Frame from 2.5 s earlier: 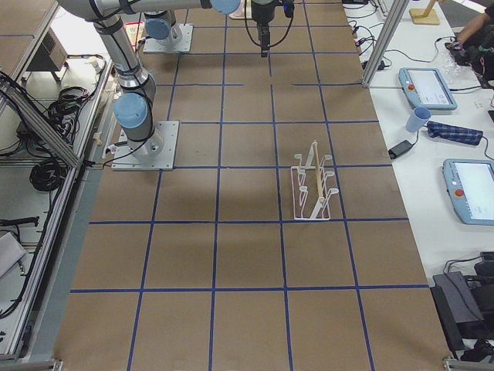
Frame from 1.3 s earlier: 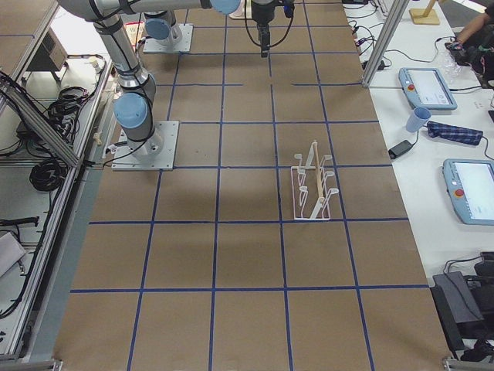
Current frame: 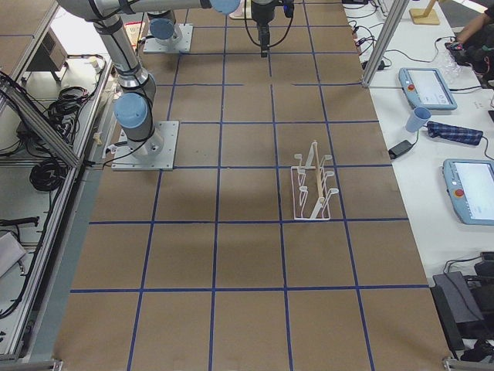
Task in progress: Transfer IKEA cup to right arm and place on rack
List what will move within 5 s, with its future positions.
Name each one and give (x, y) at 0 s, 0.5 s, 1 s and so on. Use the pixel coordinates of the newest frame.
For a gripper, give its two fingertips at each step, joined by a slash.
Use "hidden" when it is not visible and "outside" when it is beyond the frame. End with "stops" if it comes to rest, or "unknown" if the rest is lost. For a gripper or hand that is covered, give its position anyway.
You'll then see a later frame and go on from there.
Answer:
robot's left gripper: outside outside outside outside outside outside/(262, 4) (265, 1)/(262, 5) (265, 2)/(263, 5) (264, 4)/(264, 4) outside outside

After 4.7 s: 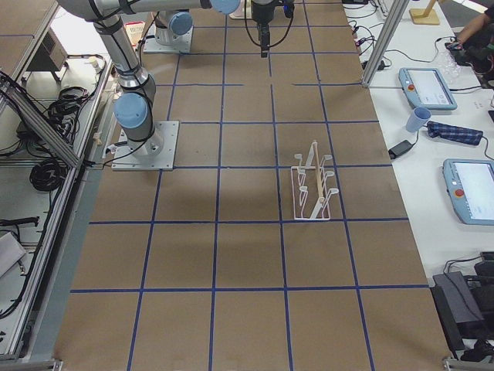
robot's left gripper: outside outside (270, 0)/outside (274, 7)/(274, 7) (270, 12)/(270, 12) (266, 14)/(266, 14) (264, 16)/(264, 15) stops
robot's right gripper: (262, 41)/(264, 57) (262, 42)/(264, 57) (262, 42)/(264, 58) (264, 41)/(264, 60) (267, 40)/(261, 63) (268, 31)/(257, 56) (270, 13)/(254, 36) (267, 5)/(248, 26) (263, 6)/(242, 23) (269, 10)/(246, 23) (271, 6)/(249, 20)

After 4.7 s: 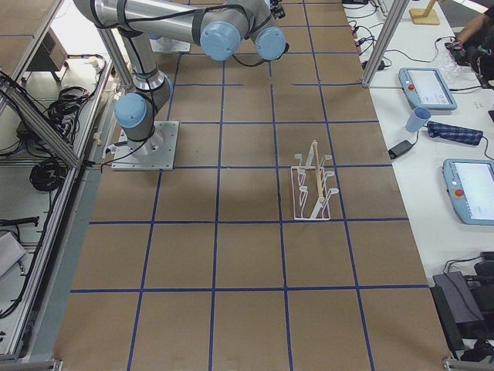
light blue cup: hidden hidden hidden hidden hidden hidden hidden hidden hidden (273, 86) (283, 109)
robot's left gripper: (263, 17)/(263, 16) (263, 17)/(262, 16) (262, 17)/(262, 16) (262, 17)/(262, 16) (262, 17)/(262, 16) (263, 22)/(261, 12) (264, 22)/(261, 1) (266, 21)/(264, 0) (264, 24)/(263, 6) (260, 27)/(258, 18) (263, 20)/(261, 22)
robot's right gripper: (271, 10)/(249, 23) (270, 4)/(248, 18) (269, 2)/(248, 17) (272, 3)/(251, 17) (269, 5)/(254, 16) (270, 4)/(256, 15) (275, 11)/(261, 24) (274, 40)/(263, 53) (274, 55)/(267, 70) (279, 73)/(278, 88) (292, 103)/(295, 116)

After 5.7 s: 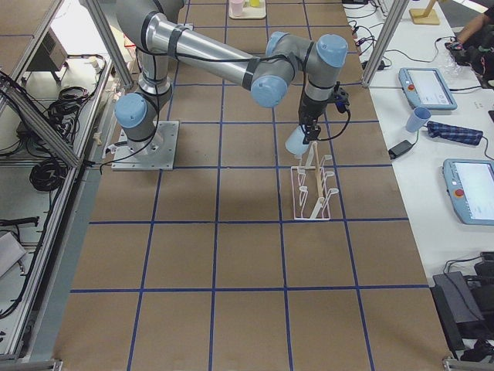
light blue cup: (298, 141) (299, 147) (299, 152) (299, 156) (298, 159) (297, 162) stops
robot's right gripper: (301, 130)/(305, 143) (302, 138)/(306, 151) (302, 142)/(306, 156) (302, 146)/(306, 159) (299, 136)/(305, 156) (277, 110)/(282, 130) (251, 83)/(253, 103) (239, 73)/(240, 93) (246, 58)/(246, 77) (264, 40)/(266, 56) (264, 35)/(268, 51)

